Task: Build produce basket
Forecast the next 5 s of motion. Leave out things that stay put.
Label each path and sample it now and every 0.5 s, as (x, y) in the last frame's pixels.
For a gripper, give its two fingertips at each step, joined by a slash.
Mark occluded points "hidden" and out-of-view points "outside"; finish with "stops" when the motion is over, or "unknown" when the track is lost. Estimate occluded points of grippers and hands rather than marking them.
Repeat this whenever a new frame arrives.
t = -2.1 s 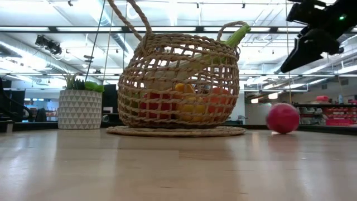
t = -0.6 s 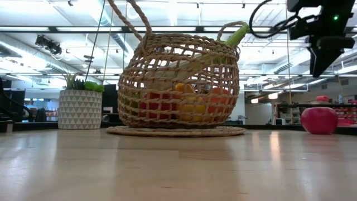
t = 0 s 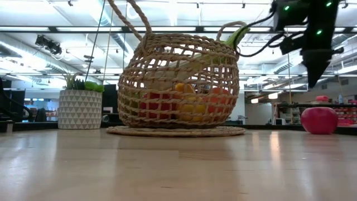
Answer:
red apple: (319, 121) (319, 121) (319, 121) (319, 121) (319, 121) (322, 121) (330, 119) (338, 98) (320, 47) hidden hidden
robot's right gripper: (312, 87)/(312, 84) (315, 99)/(315, 95) (318, 103)/(319, 99) (314, 106)/(315, 103) (314, 106)/(315, 103) (315, 108)/(316, 106) (317, 107)/(317, 107) (334, 85)/(334, 85) (326, 39)/(325, 39) outside outside

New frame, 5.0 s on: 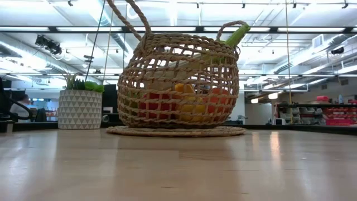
robot's right gripper: outside (198, 21)/(198, 21) (199, 17)/(200, 24) (224, 1)/(220, 14) (313, 15)/(296, 39) outside outside outside outside outside outside

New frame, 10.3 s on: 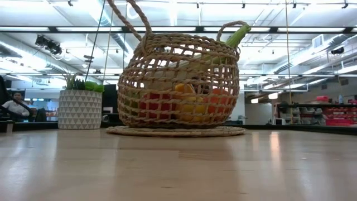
red apple: hidden hidden hidden (276, 118) (255, 117) (247, 118) (242, 119) (237, 118) (234, 118) (231, 118) (225, 117)
robot's left gripper: outside outside outside (248, 9)/outside (238, 69)/(290, 29) (217, 99)/(267, 80) (231, 95)/(280, 83) (229, 104)/(274, 96) (226, 118)/(268, 117) (227, 126)/(270, 127) (223, 143)/(262, 153)
robot's right gripper: outside outside outside (340, 135)/(316, 143) (294, 119)/(280, 124) (288, 120)/(273, 121) (306, 127)/(282, 128) (298, 122)/(274, 123) (290, 120)/(268, 122) (283, 118)/(261, 117) (267, 116)/(251, 115)

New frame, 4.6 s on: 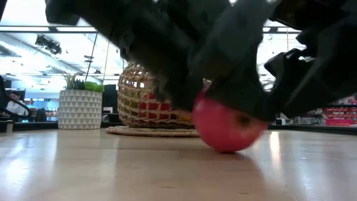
red apple: (230, 118) (224, 117) hidden hidden hidden (189, 22) (187, 72) (192, 89) stops
robot's left gripper: (227, 132)/(269, 136) (224, 142)/(261, 153) (226, 142)/(260, 152) (294, 41)/outside outside (187, 30)/(204, 33) (185, 38)/(202, 39) outside outside outside outside
robot's right gripper: (279, 117)/(259, 117) (267, 116)/(251, 115) (303, 61)/(271, 78) outside outside outside/(322, 7) outside/(321, 47) (299, 11)/(280, 23) (269, 10)/(263, 16) (271, 39)/(271, 39) (282, 31)/(281, 32)

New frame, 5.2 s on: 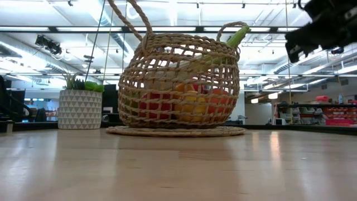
robot's left gripper: outside outside outside outside outside outside outside outside (93, 23)/(93, 23) (91, 53)/(91, 53) (91, 52)/(91, 52)
robot's right gripper: (285, 35)/(284, 36) (281, 45)/(281, 45) (277, 44)/(276, 45) (277, 44)/(276, 45) (276, 42)/(275, 43) stops

